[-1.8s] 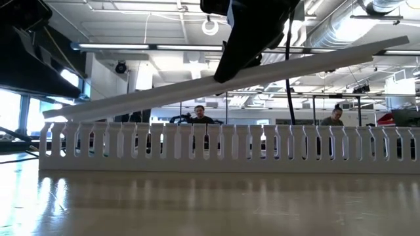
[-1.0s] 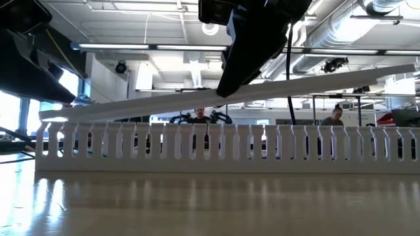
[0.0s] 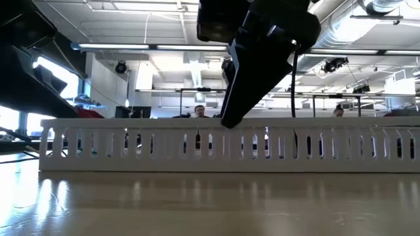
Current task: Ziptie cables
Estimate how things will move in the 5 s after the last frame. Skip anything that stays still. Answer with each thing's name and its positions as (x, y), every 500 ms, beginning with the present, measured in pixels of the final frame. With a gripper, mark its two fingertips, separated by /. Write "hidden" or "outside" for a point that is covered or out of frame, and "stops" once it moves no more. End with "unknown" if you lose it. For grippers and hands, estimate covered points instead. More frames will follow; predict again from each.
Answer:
long white duct cover: (231, 123) (224, 123) (226, 125) (221, 125) (218, 125) (218, 125) (218, 125) (215, 125) (212, 124) (205, 124) (198, 124)
white slotted cable duct: (235, 148) (226, 148) (226, 149) (221, 148) (218, 148) (218, 148) (218, 148) (215, 149) (211, 149) (205, 149) (198, 149)
bundle of coloured cables: (219, 157) (213, 157) (213, 157) (210, 157) (208, 157) (207, 157) (207, 157) (206, 157) (203, 157) (198, 157) (194, 157)
robot's left gripper: (75, 119)/(75, 119) (114, 75)/(114, 75) (129, 148)/(129, 148) (124, 146)/(124, 146) (122, 146)/(122, 146) (123, 145)/(123, 145) (123, 145)/(123, 145) (135, 97)/(134, 96) (147, 44)/(141, 34) (201, 64)/(200, 61) (242, 111)/(242, 111)
robot's right gripper: (225, 136)/(222, 136) (219, 136)/(216, 135) (221, 137)/(218, 136) (226, 87)/(220, 85) (298, 72)/(287, 70) (284, 105)/(257, 109) (290, 149)/(260, 140) (291, 155)/(263, 147) (287, 154)/(268, 150) (282, 154)/(264, 149) (278, 153)/(260, 148)

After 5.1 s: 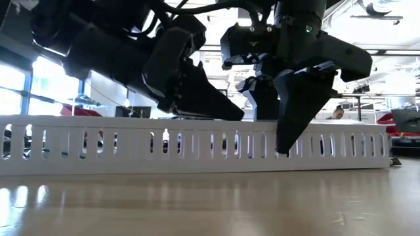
long white duct cover: (197, 125) (207, 125) (203, 119) (196, 124) (186, 124) (177, 123) (197, 110) (222, 130) (222, 130) (226, 131) (219, 131)
white slotted cable duct: (196, 149) (205, 149) (201, 145) (194, 150) (185, 150) (175, 150) (194, 138) (222, 146) (222, 146) (226, 146) (219, 146)
bundle of coloured cables: (193, 157) (200, 157) (198, 155) (192, 158) (183, 158) (173, 159) (202, 150) (232, 155) (232, 155) (235, 155) (221, 153)
robot's left gripper: (242, 120)/(242, 120) (240, 151)/(240, 151) (239, 153)/(239, 153) (239, 153)/(239, 153) (239, 148)/(239, 148) (200, 65)/(200, 65) (89, 183)/(89, 183) (136, 141)/(136, 142) (159, 112)/(159, 112) (152, 141)/(152, 141) (156, 133)/(156, 133)
robot's right gripper: (275, 152)/(258, 148) (283, 150)/(263, 145) (281, 80)/(266, 81) (292, 92)/(288, 93) (296, 131)/(296, 131) (302, 114)/(302, 114) (317, 145)/(318, 145) (320, 129)/(320, 129) (299, 125)/(299, 125) (301, 140)/(301, 139) (281, 107)/(281, 106)

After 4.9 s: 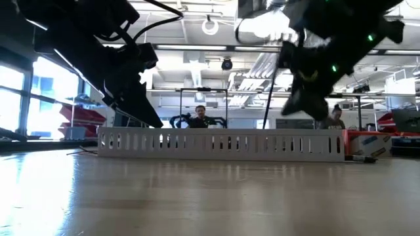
robot's left gripper: (155, 137)/(155, 137) (156, 130)/(156, 130) (161, 71)/(161, 71) (115, 47)/(115, 47) (115, 55)/(115, 55) (100, 52)/(100, 51) stops
robot's right gripper: (284, 120)/(284, 120) (293, 131)/(293, 130) (287, 92)/(287, 92) (329, 58)/(329, 59) (349, 52)/(348, 54) (351, 55)/(350, 56) (341, 52)/(340, 53) stops

